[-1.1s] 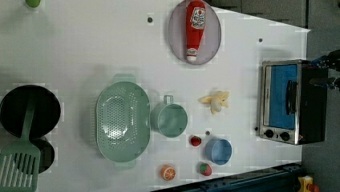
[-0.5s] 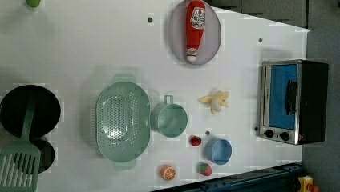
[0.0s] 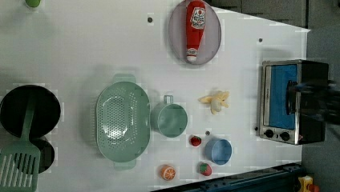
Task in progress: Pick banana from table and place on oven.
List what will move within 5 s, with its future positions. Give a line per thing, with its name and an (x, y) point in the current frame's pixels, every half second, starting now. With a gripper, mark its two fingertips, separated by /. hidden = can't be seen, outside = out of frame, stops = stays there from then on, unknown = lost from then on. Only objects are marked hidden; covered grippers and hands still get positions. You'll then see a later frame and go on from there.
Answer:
peeled plush banana: (216, 101) (216, 101) (216, 101) (214, 106) (215, 105) (236, 106) (299, 108) (325, 103) (325, 106) (325, 115) (325, 120)
black robot gripper: (290, 89)/(302, 105) (254, 89)/(266, 105) (225, 88)/(237, 105) (216, 96)/(225, 108) (216, 98)/(223, 106) (236, 98)/(245, 105) (297, 99)/(308, 107) (321, 95)/(332, 102) (321, 99)/(332, 106) outside outside

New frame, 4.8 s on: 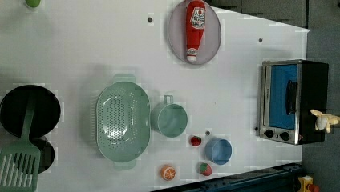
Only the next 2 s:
black robot gripper: outside (329, 92)/(338, 112) outside outside (332, 102)/(338, 123)

